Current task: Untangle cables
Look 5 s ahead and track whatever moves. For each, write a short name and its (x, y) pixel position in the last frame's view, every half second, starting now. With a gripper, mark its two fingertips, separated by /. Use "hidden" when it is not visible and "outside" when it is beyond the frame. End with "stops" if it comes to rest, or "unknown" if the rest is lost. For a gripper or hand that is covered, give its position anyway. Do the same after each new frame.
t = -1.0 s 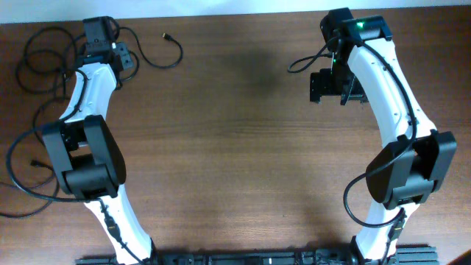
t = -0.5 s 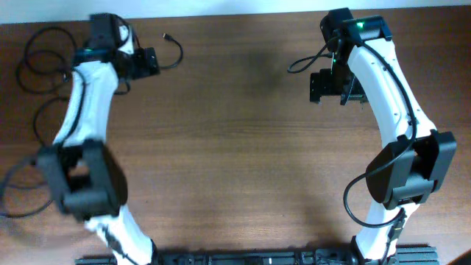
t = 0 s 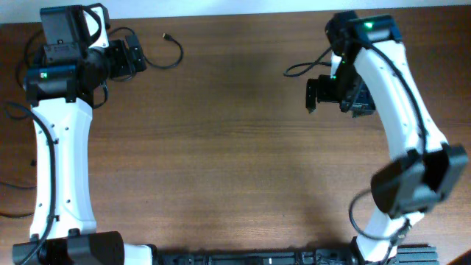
robot's left gripper: (101, 59)/(141, 50) (101, 59)/(142, 50) (101, 59)/(142, 50) (101, 59)/(142, 50) (101, 59)/(142, 50) (101, 59)/(142, 50) (101, 59)/(142, 50) (101, 59)/(142, 50) (106, 75)/(146, 66) (112, 169)/(156, 166) (136, 146)/(177, 154)
robot's right gripper: (311, 112)/(350, 116) (316, 158)/(363, 149) (314, 142)/(358, 131) (338, 157)/(379, 150) (333, 145)/(372, 138) (332, 148)/(371, 142) (336, 146)/(375, 143) stops

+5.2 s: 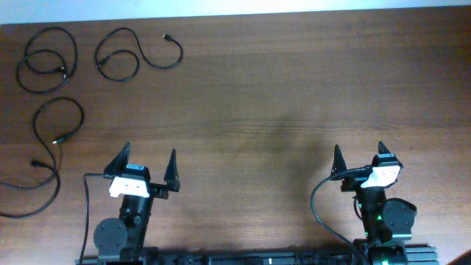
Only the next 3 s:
robot's left gripper: (130, 142)/(173, 149) (125, 145)/(167, 147) (121, 155)/(161, 151) stops

